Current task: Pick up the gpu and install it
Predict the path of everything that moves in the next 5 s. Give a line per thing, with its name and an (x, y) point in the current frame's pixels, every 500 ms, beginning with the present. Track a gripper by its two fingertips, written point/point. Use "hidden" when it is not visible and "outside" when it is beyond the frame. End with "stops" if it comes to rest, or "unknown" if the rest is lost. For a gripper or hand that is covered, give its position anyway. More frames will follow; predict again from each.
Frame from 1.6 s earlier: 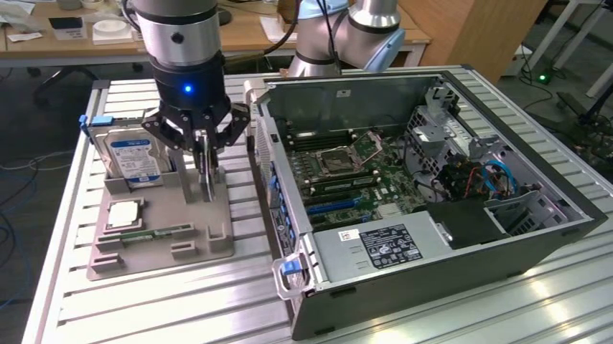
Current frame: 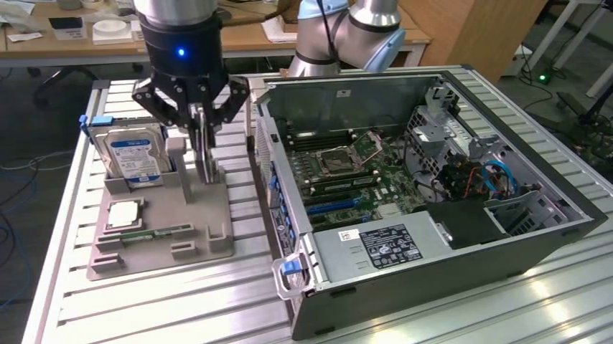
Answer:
graphics card: (202, 144) (200, 134) (197, 123) (199, 118) (202, 118) (206, 117) (213, 116) (226, 115) (238, 113) (250, 112) (262, 111)
gripper: (211, 144)/(197, 145) (209, 134)/(195, 135) (208, 125)/(193, 126) (207, 120)/(192, 121) (207, 120)/(192, 120) (211, 120)/(196, 120) (221, 119)/(206, 119) (232, 118)/(218, 118) (243, 117)/(229, 117) (254, 116)/(241, 116) (266, 115)/(252, 115)

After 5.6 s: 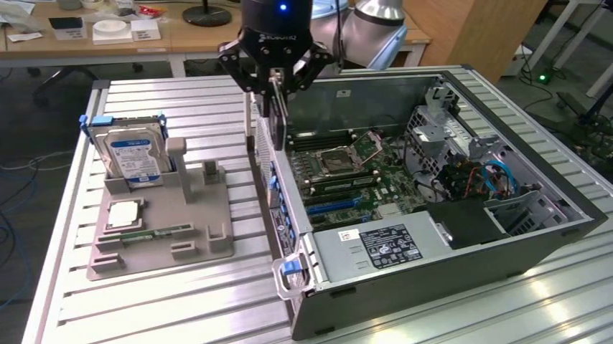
graphics card: (277, 110) (289, 109) (300, 108) (309, 107) (319, 106) (328, 105) (337, 104) (349, 103) (361, 102) (373, 100) (379, 100)
gripper: (279, 113)/(266, 114) (290, 112)/(277, 113) (300, 111)/(287, 112) (309, 111)/(296, 111) (318, 110)/(305, 110) (326, 109)/(314, 110) (335, 108)/(322, 109) (345, 107)/(334, 108) (357, 106)/(345, 107) (368, 105)/(356, 106) (378, 105)/(367, 105)

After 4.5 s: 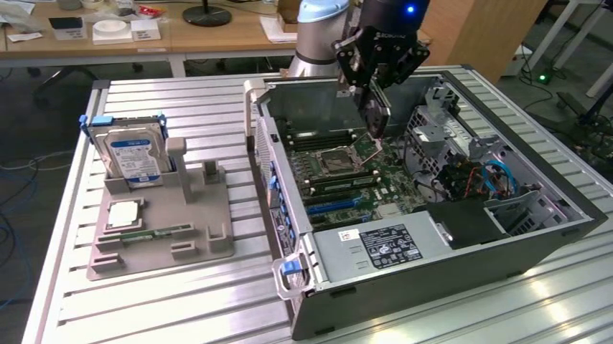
graphics card: (373, 100) (379, 100) (385, 99) (391, 98) stops
gripper: (368, 105)/(356, 106) (378, 105)/(367, 105) (391, 103)/(380, 104) stops

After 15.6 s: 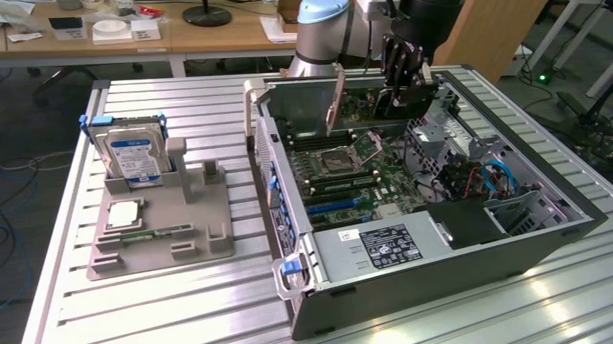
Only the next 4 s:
graphics card: (380, 102) (378, 104) (376, 107) (377, 112) (377, 117) (374, 121) (373, 124) (372, 127) (371, 131)
gripper: (386, 107)/(390, 115) (383, 108)/(387, 115) (382, 110)/(386, 117) (385, 116)/(389, 124) (384, 120)/(388, 128) (381, 124)/(385, 132) (379, 126)/(383, 134) (378, 128)/(383, 136) (377, 131)/(382, 139)

